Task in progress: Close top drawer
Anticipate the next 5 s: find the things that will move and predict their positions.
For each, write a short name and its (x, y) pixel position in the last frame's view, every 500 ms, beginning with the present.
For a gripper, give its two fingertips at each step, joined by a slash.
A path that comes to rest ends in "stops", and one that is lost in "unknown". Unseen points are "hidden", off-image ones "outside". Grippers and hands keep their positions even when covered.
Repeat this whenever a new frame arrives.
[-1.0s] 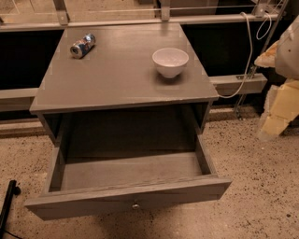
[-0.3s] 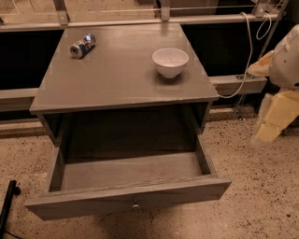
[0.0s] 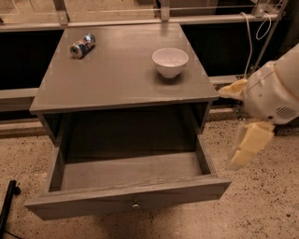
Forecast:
grey wooden drawer: (130, 163) (130, 163) (130, 163) (130, 163) (130, 163) (130, 163) (130, 163) (130, 158) (129, 156) (129, 151) (129, 145)
robot gripper: (219, 93)/(232, 168) (191, 103)/(218, 178) (182, 112)/(212, 189) (176, 139)/(199, 204) (175, 195)/(184, 215) (173, 206)/(175, 213) (160, 204)/(161, 209) (156, 193)/(157, 197) (155, 189)/(155, 193) (155, 182)/(156, 186) (157, 172)/(157, 175)

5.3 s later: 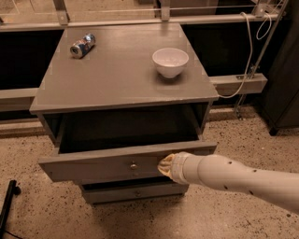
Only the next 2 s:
grey wooden drawer: (129, 141) (129, 137) (128, 133) (128, 129) (128, 127)
robot gripper: (158, 165)/(158, 169) (156, 160)/(156, 163) (153, 155)/(154, 158) (152, 151)/(152, 153) (152, 147)/(153, 150)

